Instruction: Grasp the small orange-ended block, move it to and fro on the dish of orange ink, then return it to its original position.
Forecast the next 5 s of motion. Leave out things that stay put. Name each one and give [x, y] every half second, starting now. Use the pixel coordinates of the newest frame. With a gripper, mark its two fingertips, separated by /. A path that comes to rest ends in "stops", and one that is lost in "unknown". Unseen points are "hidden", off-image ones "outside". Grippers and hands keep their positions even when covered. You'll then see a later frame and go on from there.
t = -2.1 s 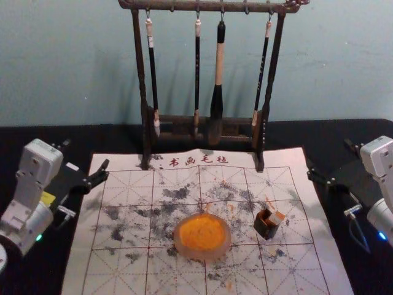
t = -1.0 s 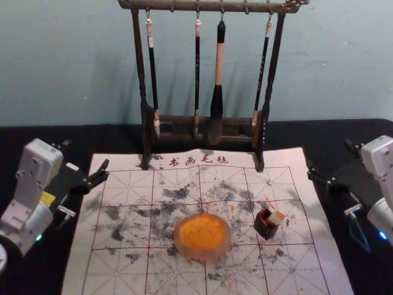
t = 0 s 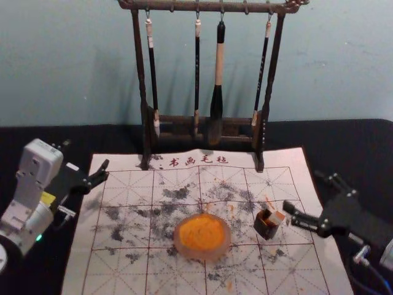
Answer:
orange ink stick: [271, 222] [271, 222] [271, 222] [271, 222] [271, 222] [271, 222] [272, 222] [273, 221] [274, 220] [274, 218] [275, 210]
robot's right gripper: [285, 202]/[314, 174] [274, 228]/[300, 199] [271, 230]/[296, 203] [270, 227]/[295, 200] [269, 227]/[294, 201] [272, 223]/[290, 204] [279, 217]/[285, 210] [282, 215]/[285, 212] [282, 215]/[285, 212] [282, 214]/[285, 211] [284, 205]/[287, 202]

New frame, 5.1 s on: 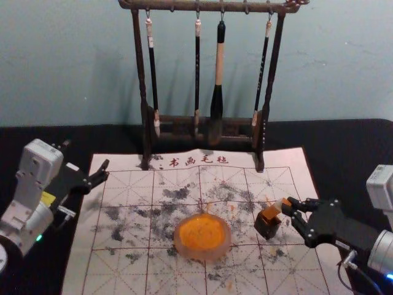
orange ink stick: [276, 209] [271, 194] [244, 192] [225, 206] [215, 220] [211, 227] [206, 228] [210, 228] [214, 227] [208, 230] [203, 227]
robot's right gripper: [285, 204]/[288, 201] [281, 189]/[284, 185] [251, 185]/[254, 181] [225, 200]/[227, 196] [219, 212]/[221, 208] [213, 220]/[215, 215] [208, 220]/[209, 216] [210, 213]/[211, 208] [217, 217]/[219, 212] [211, 224]/[212, 220] [204, 218]/[206, 214]

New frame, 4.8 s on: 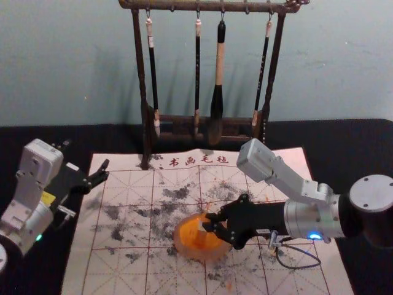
orange ink stick: [202, 231] [204, 221] [212, 222] [211, 231] [200, 224] [203, 218] [213, 219] [212, 229] [206, 227] [208, 221] [212, 221]
robot's right gripper: [205, 223]/[206, 218] [207, 212]/[209, 207] [216, 213]/[217, 209] [214, 223]/[215, 219] [200, 219]/[202, 214] [204, 206]/[206, 202] [216, 210]/[218, 206] [215, 221]/[216, 216] [208, 220]/[210, 216] [212, 211]/[213, 207] [216, 215]/[218, 210]

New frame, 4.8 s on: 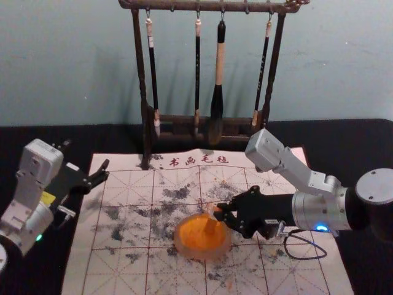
orange ink stick: [213, 220] [211, 223] [221, 213] [254, 202] [272, 203] [280, 206] [277, 209] [274, 215] [272, 218] stops
robot's right gripper: [216, 212]/[218, 208] [214, 214]/[216, 210] [222, 207]/[224, 202] [259, 194]/[261, 189] [284, 196]/[287, 192] [286, 199]/[288, 195] [282, 200]/[285, 196] [279, 207]/[282, 203] [276, 212]/[278, 208] stops

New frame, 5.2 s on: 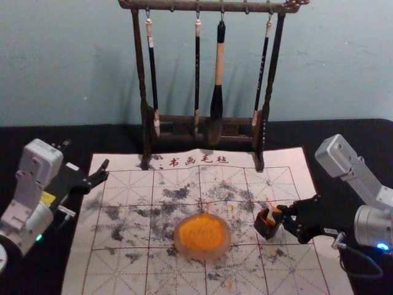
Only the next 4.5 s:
robot's right gripper: [275, 213]/[278, 209] [273, 214]/[278, 207] [268, 221]/[282, 200] [265, 226]/[286, 196] [274, 189]/[301, 163] [309, 187]/[344, 167] [313, 194]/[348, 176] stops

